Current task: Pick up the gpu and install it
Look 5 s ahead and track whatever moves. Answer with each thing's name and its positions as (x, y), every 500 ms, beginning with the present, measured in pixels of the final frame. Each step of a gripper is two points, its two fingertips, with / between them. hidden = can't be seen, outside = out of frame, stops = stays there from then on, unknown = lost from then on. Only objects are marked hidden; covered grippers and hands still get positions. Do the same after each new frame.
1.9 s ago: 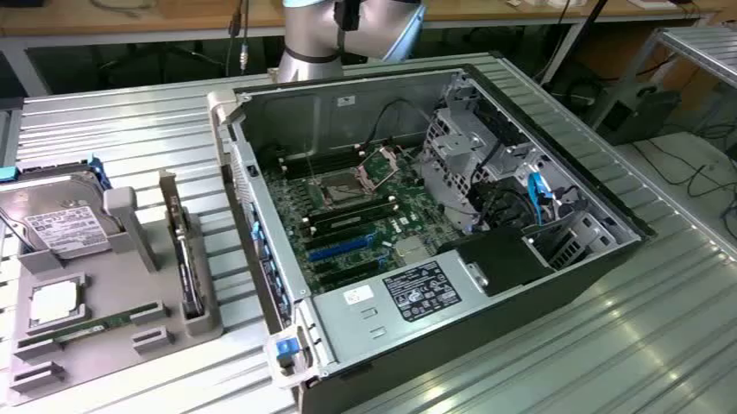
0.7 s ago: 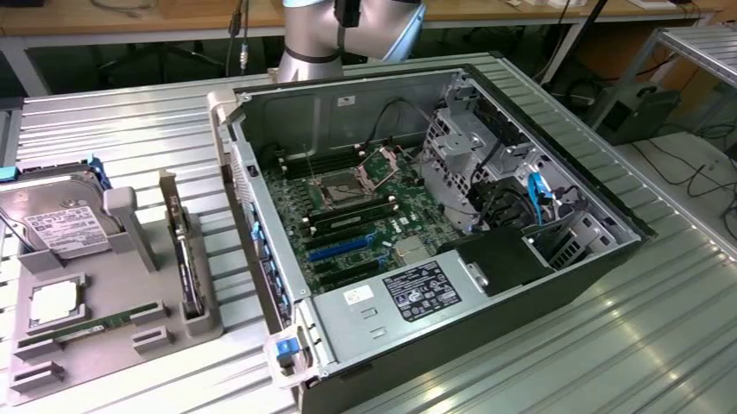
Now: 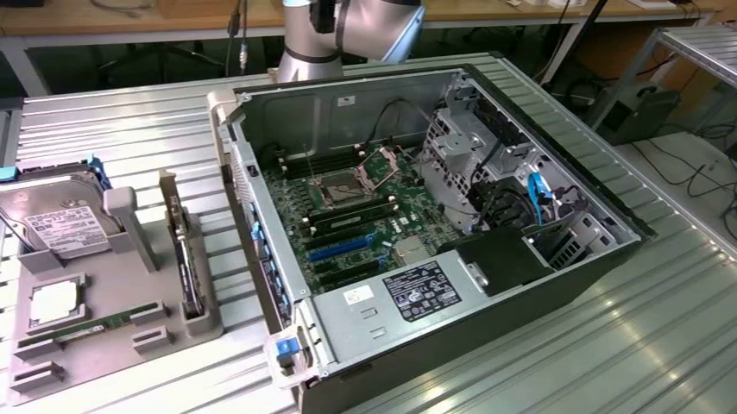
gripper: (323, 27)/(322, 27) (282, 47)/(281, 47) (253, 64)/(252, 64) (223, 80)/(223, 80) (195, 98)/(194, 98) (168, 118)/(167, 118) (157, 134)/(157, 135) (159, 146)/(158, 147) (160, 160)/(159, 160) stops

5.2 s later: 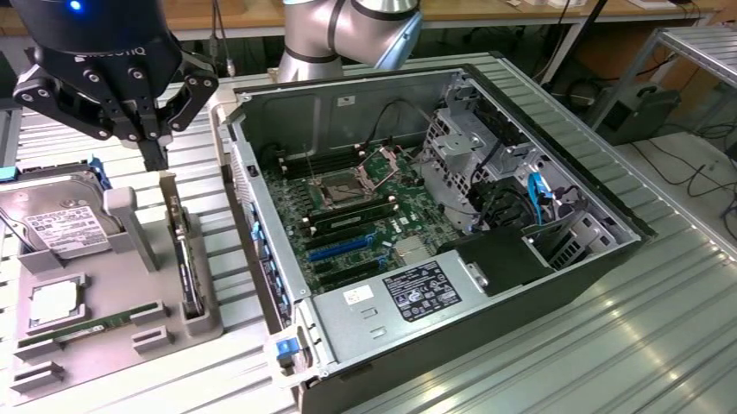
gripper: (160, 165)/(159, 165) (162, 165)/(157, 165) (174, 163)/(145, 167) (180, 167)/(140, 173) (177, 179)/(138, 186) (178, 187)/(140, 193) (180, 195)/(143, 202) (183, 203)/(147, 209) (185, 208)/(149, 215) (187, 215)/(153, 222) (189, 222)/(156, 229)

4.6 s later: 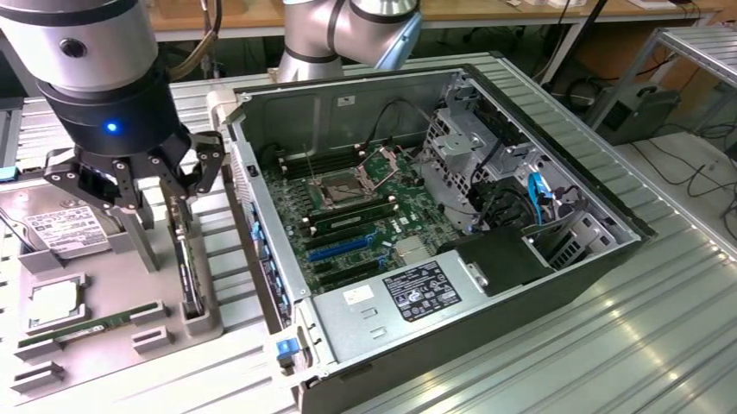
gripper: (188, 216)/(153, 223) (190, 223)/(156, 230) (192, 230)/(159, 236) (194, 236)/(162, 242) (195, 240)/(163, 247) (197, 244)/(166, 251) (199, 248)/(168, 255) (200, 253)/(170, 259) (199, 257)/(169, 264) (196, 261)/(167, 268) (194, 262)/(164, 268)

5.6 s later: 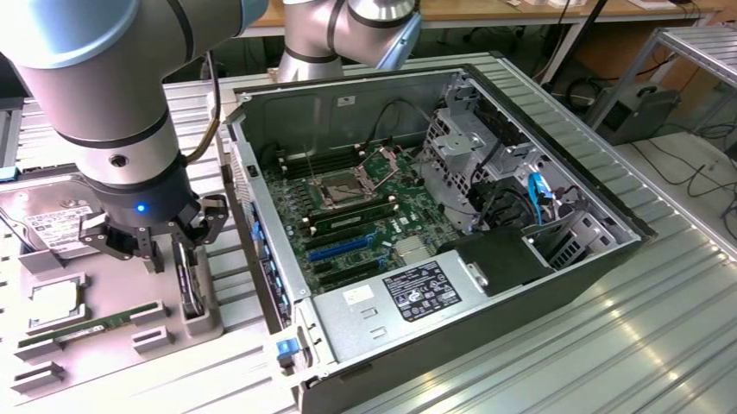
graphics card: (183, 246) (180, 247) (180, 247) (180, 247) (179, 247) (177, 245) (175, 244) (172, 238) (168, 232) (164, 221) (159, 208)
gripper: (194, 262)/(164, 268) (190, 263)/(168, 268) (186, 264)/(171, 267) (186, 264)/(171, 267) (186, 264)/(171, 267) (186, 263)/(171, 267) (184, 258)/(169, 261) (181, 252)/(166, 255) (177, 240)/(161, 244) (173, 228)/(156, 232) (168, 216)/(150, 220)

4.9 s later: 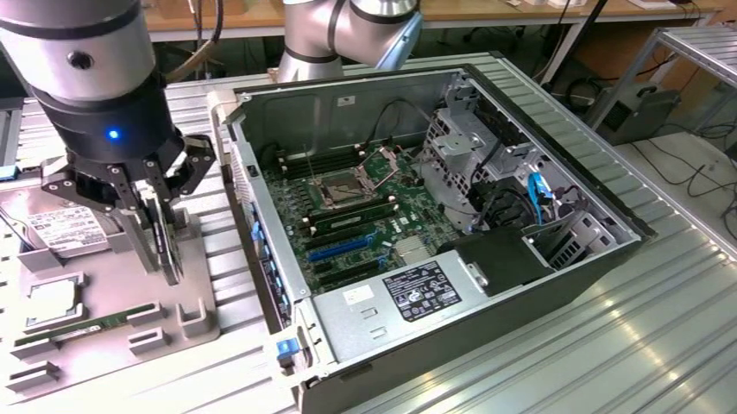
graphics card: (160, 210) (156, 200) (157, 189) (166, 180) (183, 167) (213, 152) (241, 138) (266, 132) (289, 129) (310, 130) (331, 131)
gripper: (169, 219)/(151, 223) (164, 205)/(145, 210) (163, 196)/(144, 201) (171, 183)/(152, 188) (192, 162)/(173, 166) (217, 139)/(198, 143) (250, 120)/(231, 124) (276, 116)/(258, 119) (300, 116)/(283, 120) (329, 121)/(314, 125) (353, 125)/(339, 129)

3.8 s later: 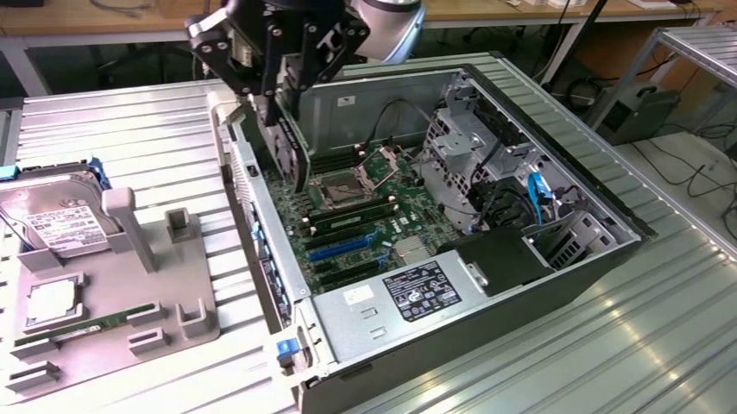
graphics card: (281, 129) (302, 130) (322, 130) (343, 131) (364, 132) (375, 133) (380, 134) (386, 136) (391, 137) stops
gripper: (291, 115)/(274, 118) (318, 119)/(302, 123) (344, 124)/(329, 127) (366, 127)/(352, 130) (381, 129)/(367, 132) (396, 134)/(383, 137) (408, 138)/(396, 140) stops

